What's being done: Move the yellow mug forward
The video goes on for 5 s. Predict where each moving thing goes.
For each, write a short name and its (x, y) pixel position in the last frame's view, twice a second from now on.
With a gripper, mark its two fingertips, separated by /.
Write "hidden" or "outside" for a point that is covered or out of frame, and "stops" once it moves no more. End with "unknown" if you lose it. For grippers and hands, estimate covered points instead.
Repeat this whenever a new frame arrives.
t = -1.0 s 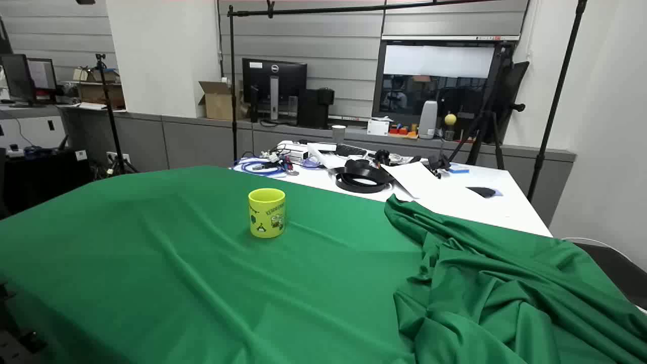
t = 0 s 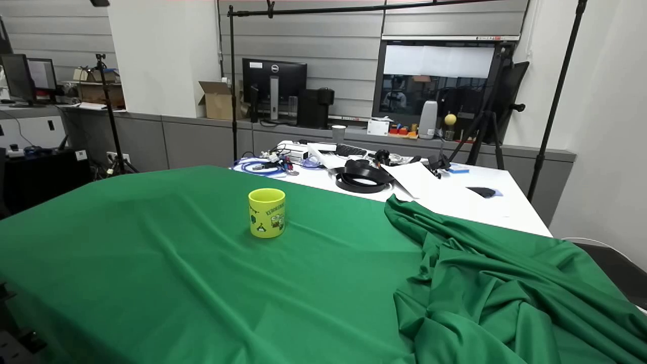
black robot gripper: outside (220, 36)/(264, 5) (245, 69)/(289, 47) (258, 112)/(301, 104) (265, 143)/(303, 144) (261, 160)/(296, 164) (259, 176)/(293, 183) (263, 191)/(294, 198) (271, 202)/(298, 211) (277, 208)/(292, 215) (277, 209)/(281, 211)

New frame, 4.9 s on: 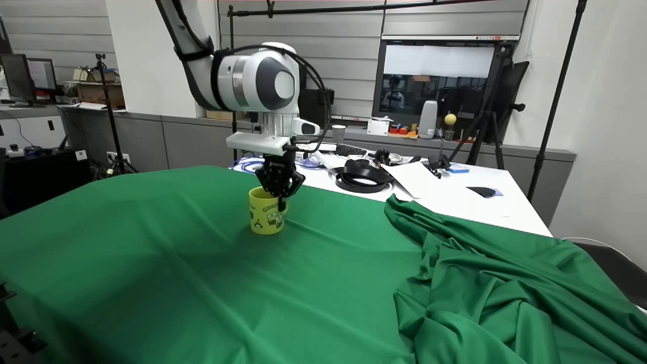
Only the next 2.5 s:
yellow mug: (267, 210) (261, 210) (255, 215) (263, 240) (267, 247) (267, 247)
black robot gripper: (278, 209)/(282, 211) (273, 207)/(277, 210) (268, 212)/(272, 215) (275, 238)/(280, 242) (273, 234)/(289, 243) (263, 206)/(294, 222)

